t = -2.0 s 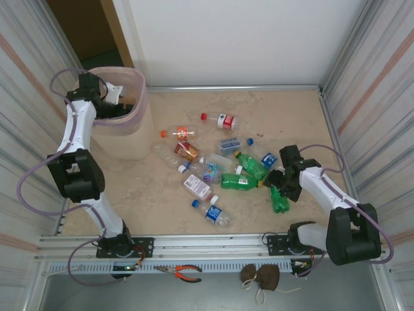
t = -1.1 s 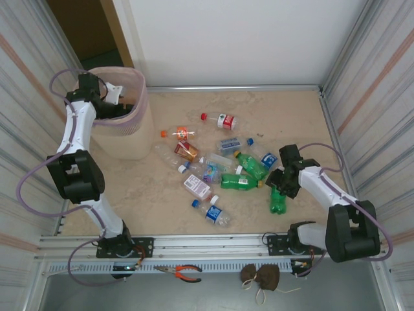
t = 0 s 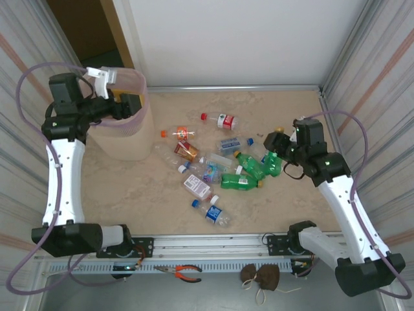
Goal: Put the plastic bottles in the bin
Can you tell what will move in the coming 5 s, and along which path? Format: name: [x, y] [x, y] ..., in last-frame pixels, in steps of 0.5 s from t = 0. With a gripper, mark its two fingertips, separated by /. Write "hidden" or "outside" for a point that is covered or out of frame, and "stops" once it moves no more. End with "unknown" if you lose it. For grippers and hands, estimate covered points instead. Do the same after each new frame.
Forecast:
green bottle with yellow cap: [274, 154] [251, 133] [246, 129] [242, 126] [241, 125] [234, 125] [202, 119] [164, 111] [126, 104] hidden hidden
robot's left gripper: [132, 94]/[144, 98] [196, 111]/[204, 122] [233, 127]/[241, 140] [240, 125]/[248, 138] [242, 125]/[248, 136] [239, 127]/[245, 137] [182, 100]/[191, 106] [118, 80]/[129, 81] [117, 104]/[128, 104] [123, 124]/[133, 125] [122, 133]/[135, 133]
robot's right gripper: [268, 141]/[279, 147] [245, 120]/[256, 124] [236, 114]/[247, 118] [234, 113]/[244, 117] [234, 112]/[245, 117] [240, 111]/[257, 119] [271, 109]/[288, 119] [275, 108]/[291, 119] [275, 108]/[291, 120] [272, 112]/[288, 124] [273, 112]/[288, 125]

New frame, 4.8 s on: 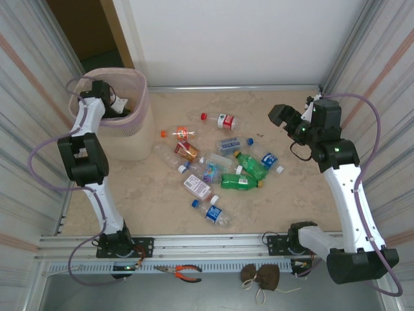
clear bottle with red label and red cap: [222, 121] [222, 121] [222, 121] [222, 121] [222, 121] [222, 121] [222, 121] [222, 112] [217, 107] [211, 106] [205, 106]
robot's left gripper: [122, 129]/[134, 129] [122, 135]/[136, 135] [120, 121]/[136, 120] [117, 110]/[133, 109] [117, 97]/[132, 96] [118, 90]/[133, 89] [119, 88]/[133, 87] [128, 88]/[140, 87] [162, 82]/[172, 83] [190, 88]/[198, 88] [195, 87]/[199, 86]
robot's right gripper: [273, 112]/[288, 124] [273, 112]/[288, 125] [271, 116]/[287, 127] [262, 121]/[279, 128] [232, 121]/[247, 114] [222, 123]/[233, 111] [225, 132]/[231, 122] [224, 127]/[231, 119] [220, 117]/[228, 108] [213, 124]/[222, 113] [211, 126]/[220, 114]

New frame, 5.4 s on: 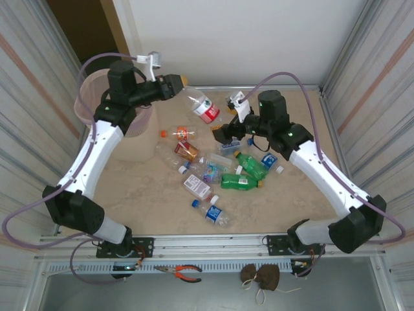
clear bottle with red label and red cap: [201, 106] [145, 82] [119, 80] [127, 94] [131, 101] [133, 108] [133, 108] hidden hidden hidden hidden
robot's left gripper: [182, 81]/[186, 80] [107, 63]/[111, 60] [82, 65]/[86, 61] [111, 89]/[115, 85] [108, 87]/[116, 80] [106, 86]/[116, 79] [124, 86]/[135, 84] [146, 103]/[155, 102] [148, 102]/[158, 102] [151, 102]/[161, 102] [153, 102]/[162, 102]
robot's right gripper: [212, 128]/[226, 110] [222, 132]/[238, 114] [224, 135]/[240, 118] [226, 136]/[242, 121] [228, 136]/[244, 121] [236, 134]/[255, 124] [258, 140]/[278, 139] [256, 148]/[273, 146] [259, 151]/[275, 150] [265, 147]/[280, 148] [264, 147]/[278, 148]

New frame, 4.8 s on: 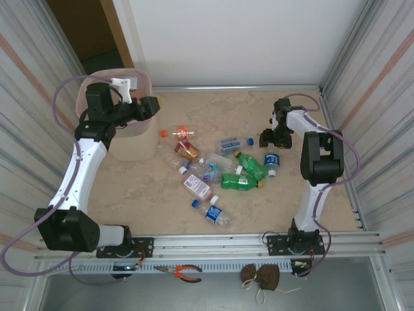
clear bottle with blue label and white cap: [272, 157] [272, 149] [273, 140] [254, 130] [236, 122] [227, 121] [227, 121] [226, 122] [189, 101] [145, 80] [118, 87]
robot's left gripper: [151, 102]/[161, 102] [153, 102]/[163, 102] [167, 102]/[176, 104] [178, 101]/[186, 106] [212, 111]/[216, 125] [228, 118]/[229, 133] [229, 116]/[230, 131] [230, 117]/[230, 129] [217, 105]/[220, 115] [139, 73]/[148, 71] [109, 90]/[113, 78]
robot's right gripper: [264, 147]/[279, 148] [264, 147]/[276, 148] [268, 128]/[280, 129] [251, 110]/[262, 110] [229, 107]/[237, 99] [222, 109]/[229, 99] [220, 110]/[227, 100] [220, 110]/[227, 100] [234, 109]/[251, 94] [256, 102]/[276, 90] [256, 102]/[277, 91]

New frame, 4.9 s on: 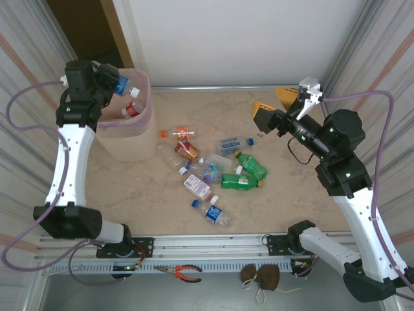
clear bottle with blue label and white cap: [117, 84] [122, 102] [124, 108] [124, 114] [124, 118] stops
clear bottle with grey-blue label and blue cap: [234, 145] [234, 145] [234, 145] [234, 145] [234, 145] [234, 145] [234, 145] [234, 144] [235, 140] [241, 131] [240, 127]
robot's left gripper: [109, 85]/[114, 72] [115, 108]/[117, 96] [116, 115]/[118, 97] [113, 112]/[115, 91] [112, 94]/[119, 76] [124, 102]/[134, 90] [127, 104]/[136, 93] [131, 104]/[140, 94] [129, 100]/[138, 91] [136, 94]/[147, 90] [184, 97]/[194, 107]
robot's right gripper: [257, 102]/[277, 91] [257, 104]/[277, 93] [261, 107]/[281, 97] [261, 110]/[282, 102] [257, 119]/[277, 120] [257, 125]/[266, 138] [251, 133]/[255, 147] [249, 139]/[251, 148] [250, 138]/[251, 144] [258, 116]/[260, 122] [255, 102]/[260, 105]

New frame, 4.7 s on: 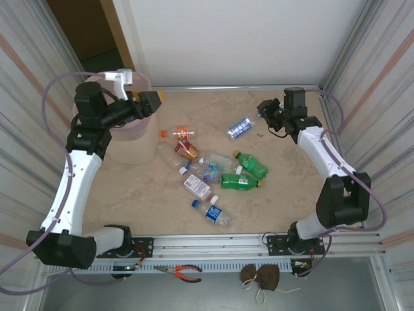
clear bottle with grey-blue label and blue cap: [244, 126] [238, 127] [232, 128] [228, 130] [228, 130] [196, 107] [163, 84] [117, 90] [112, 104] [112, 111] [111, 115]
robot's left gripper: [152, 93]/[163, 94] [201, 103]/[210, 116] [226, 116]/[232, 131] [229, 122]/[233, 135] [229, 124]/[232, 134] [216, 112]/[222, 119] [159, 83]/[169, 81] [96, 89]/[100, 77] [102, 112]/[104, 100] [106, 121]/[108, 102] [104, 112]/[106, 94]
robot's right gripper: [259, 108]/[262, 113] [251, 101]/[256, 103] [239, 102]/[245, 102] [235, 105]/[240, 105] [234, 105]/[240, 106] [260, 98]/[276, 102] [278, 99]/[293, 106] [277, 100]/[291, 107] [278, 102]/[293, 109] stops

